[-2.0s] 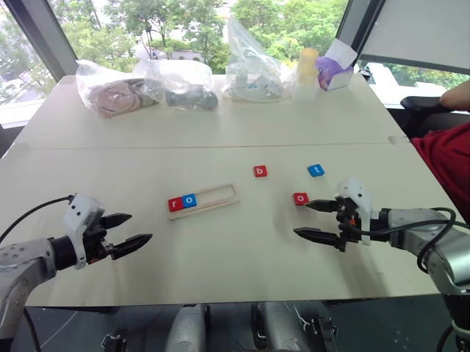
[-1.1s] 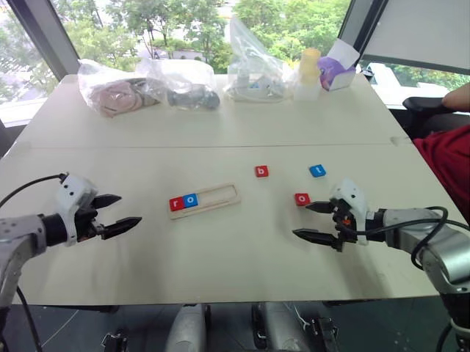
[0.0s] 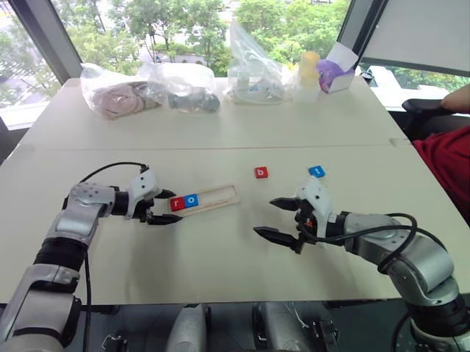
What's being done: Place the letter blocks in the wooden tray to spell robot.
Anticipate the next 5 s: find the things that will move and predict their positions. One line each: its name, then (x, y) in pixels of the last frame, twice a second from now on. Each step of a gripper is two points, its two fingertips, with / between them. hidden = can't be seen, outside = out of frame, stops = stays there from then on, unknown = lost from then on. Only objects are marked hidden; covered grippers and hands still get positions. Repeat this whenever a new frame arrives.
wooden tray: (204, 202) (217, 216) (226, 216) (221, 216) (217, 216) (214, 216) (217, 216) (219, 216) stops
red letter r block: (177, 204) (189, 213) (198, 210) (194, 212) (190, 213) (187, 213) (189, 213) (192, 213) stops
blue letter o block: (191, 201) (203, 213) (213, 212) (208, 213) (204, 213) (201, 213) (203, 213) (206, 213) stops
red letter b block: (261, 172) (260, 172) (259, 172) (254, 172) (250, 172) (244, 169) (314, 206) (310, 221) (311, 223) (300, 218) (271, 208)
red letter o block: hidden (300, 200) (300, 199) (295, 199) hidden hidden (289, 196) (292, 197) (293, 197) (293, 197) hidden
blue letter t block: (316, 172) (316, 172) (314, 172) hidden (304, 168) (300, 167) (303, 167) (305, 168) (307, 168) stops
left gripper: (176, 195)/(183, 218) (191, 202)/(189, 229) (201, 200)/(198, 230) (184, 191)/(186, 220) (160, 157)/(176, 183) (159, 162)/(178, 188) (195, 175)/(210, 205) (202, 180)/(214, 208) (199, 193)/(208, 224) (199, 203)/(206, 236) (177, 200)/(186, 232)
right gripper: (269, 202)/(253, 228) (326, 180)/(303, 199) (316, 191)/(292, 210) (280, 155)/(256, 168) (259, 163)/(239, 171) (250, 166)/(237, 172) (320, 205)/(303, 211) (320, 216)/(292, 220) (325, 190)/(302, 205) (309, 195)/(299, 223) (277, 192)/(269, 215)

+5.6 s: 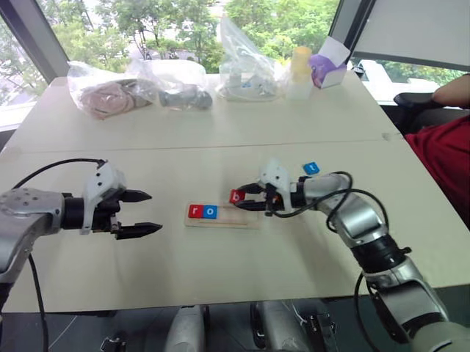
red letter b block: (237, 197) (228, 204) (221, 210) stops
red letter o block: hidden hidden hidden hidden hidden (295, 198) (294, 198) (290, 200) (296, 213) (300, 221) (300, 221)
left gripper: (152, 197)/(163, 226) (156, 201)/(166, 230) (157, 202)/(169, 232) (159, 202)/(171, 231) (162, 200)/(174, 230) (172, 199)/(184, 230) (198, 183)/(210, 214) (209, 188)/(220, 218) (216, 197)/(226, 230) (219, 202)/(228, 235) (205, 205)/(212, 241)
right gripper: (237, 189)/(234, 205) (227, 196)/(224, 212) (221, 201)/(218, 217) (219, 203)/(216, 220) (220, 202)/(218, 222) (236, 171)/(225, 199) (297, 174)/(275, 185) (297, 195)/(279, 201) (303, 208)/(284, 212) (319, 197)/(289, 200) (306, 205)/(296, 223)

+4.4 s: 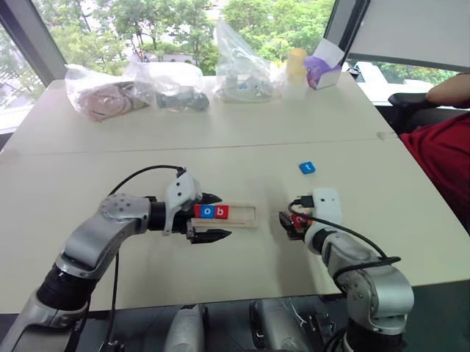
red letter o block: (300, 219) (300, 221) (300, 221) (297, 221) (242, 201) (237, 210) stops
blue letter t block: (307, 168) (308, 168) (308, 168) (304, 168) (308, 168) (306, 167) (306, 167) (308, 168) (303, 166) (303, 167) (307, 182)
left gripper: (222, 200)/(231, 232) (208, 204)/(216, 240) (194, 207)/(200, 246) (189, 205)/(195, 243) (187, 197)/(194, 232) (187, 196)/(196, 229) (189, 195)/(198, 229) (189, 194)/(199, 227) (216, 168)/(228, 197) (215, 162)/(231, 189) (213, 164)/(228, 191)
right gripper: (310, 211)/(280, 213) (309, 203)/(295, 219) (296, 211)/(301, 242) (292, 213)/(293, 230) (238, 194)/(236, 210) (233, 204)/(231, 218) (231, 203)/(228, 221) (251, 168)/(240, 195) (322, 169)/(297, 177) (309, 162)/(295, 169) (314, 179)/(299, 184)

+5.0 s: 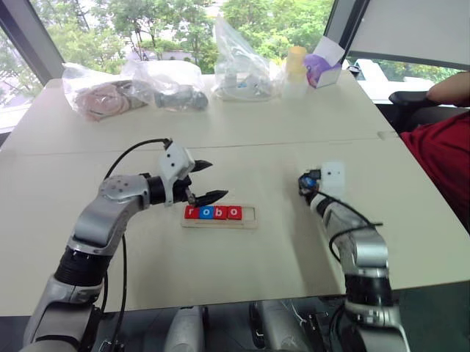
blue letter t block: (307, 182) (297, 209) (298, 211) (296, 210) (276, 202) (253, 211) (251, 212) (251, 211) (249, 213) stops
left gripper: (213, 164)/(228, 191) (225, 180)/(236, 211) (206, 202)/(209, 240) (209, 201)/(213, 238) (187, 196)/(194, 230) (184, 196)/(191, 228) (183, 197)/(193, 229) (183, 196)/(193, 228) stops
right gripper: (314, 179)/(299, 184) (305, 205)/(284, 209) (308, 195)/(292, 220) (299, 199)/(292, 227) (275, 194)/(271, 211) (250, 204)/(250, 219) (248, 204)/(247, 220) (249, 203)/(247, 218) (246, 205)/(245, 221) (246, 201)/(244, 220) (248, 194)/(244, 217)

